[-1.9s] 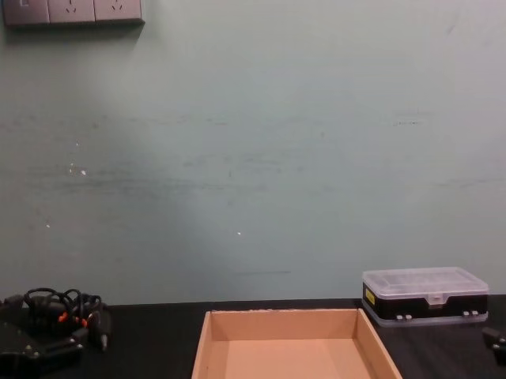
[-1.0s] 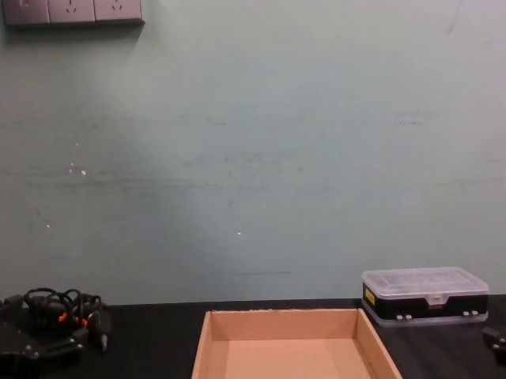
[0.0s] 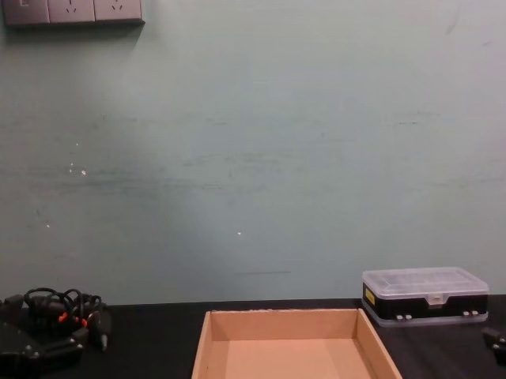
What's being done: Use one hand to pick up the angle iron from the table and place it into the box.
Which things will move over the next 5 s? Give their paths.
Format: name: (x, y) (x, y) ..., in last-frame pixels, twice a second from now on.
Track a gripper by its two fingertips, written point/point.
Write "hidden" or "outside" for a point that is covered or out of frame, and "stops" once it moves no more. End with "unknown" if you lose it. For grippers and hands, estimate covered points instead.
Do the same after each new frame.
robot's right gripper: (490, 337)/outside (490, 338)/outside (490, 338)/outside (490, 337)/outside (490, 338)/outside (480, 319)/outside outside outside outside outside outside

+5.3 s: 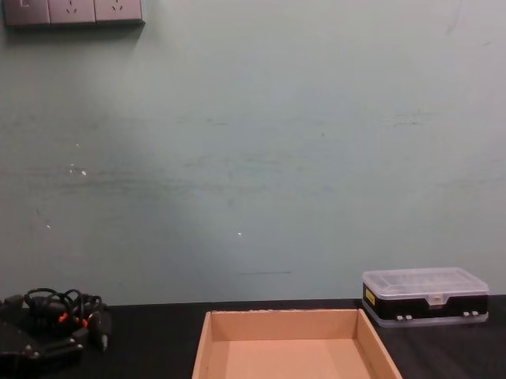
silver angle iron bracket: hidden hidden hidden hidden (452, 372) (387, 334) (337, 321) (322, 329) (313, 340) (314, 340) (314, 353)
robot's right gripper: outside outside outside outside (456, 373)/(469, 356) (384, 328)/(397, 315) (334, 313)/(347, 302) (314, 334)/(326, 322) (313, 339)/(324, 327) (313, 338)/(325, 326) (305, 346)/(332, 318)

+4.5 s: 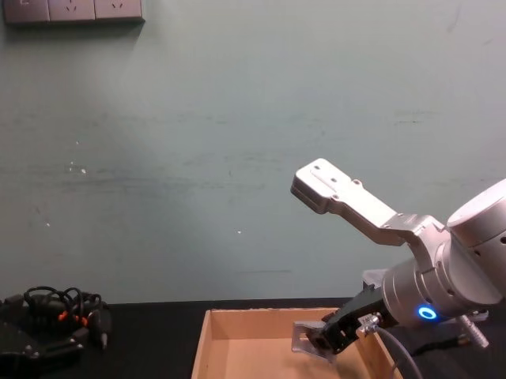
silver angle iron bracket: (314, 340) (314, 353) stops
robot's right gripper: (313, 338)/(325, 326) (305, 346)/(332, 318) (300, 351)/(340, 311) (320, 349)/(363, 306) outside/(410, 337) outside outside outside outside outside outside

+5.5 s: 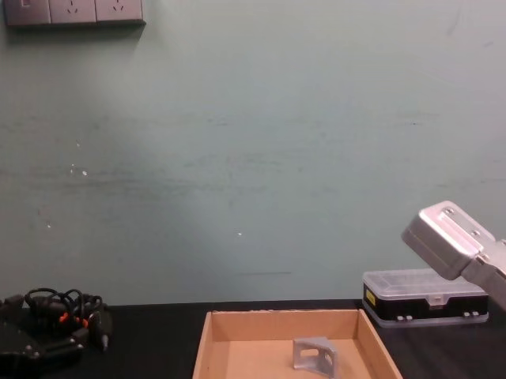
silver angle iron bracket: hidden hidden hidden (306, 359) (297, 364) (298, 375) (301, 377) stops
robot's right gripper: outside outside outside (291, 343)/(314, 326) (284, 357)/(306, 342) (282, 364)/(303, 349) (271, 371)/(313, 341) (269, 372)/(317, 338) (285, 353)/(334, 316) outside outside

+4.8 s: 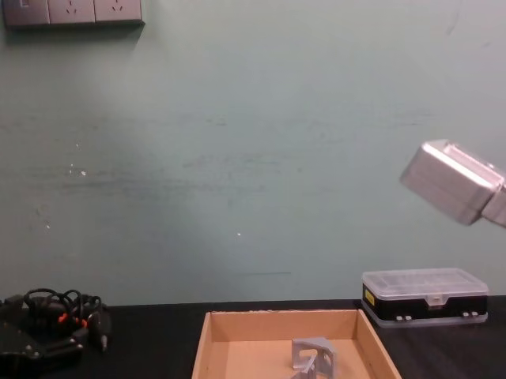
silver angle iron bracket: hidden hidden hidden hidden hidden hidden hidden (299, 371) (275, 340) (268, 340) (265, 346)
robot's right gripper: outside outside outside outside outside outside outside (294, 372)/(302, 365) (270, 318)/(278, 313) (264, 327)/(272, 322) (262, 328)/(272, 322)

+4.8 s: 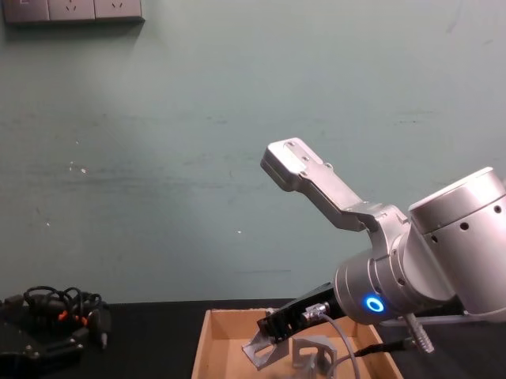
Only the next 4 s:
silver angle iron bracket: (267, 343) (261, 352) stops
robot's right gripper: (263, 327)/(271, 322) (255, 332)/(277, 319) (243, 340)/(288, 312) (240, 330)/(291, 299) (262, 295)/(317, 264) (294, 294)/(355, 260) (314, 301)/(378, 267) stops

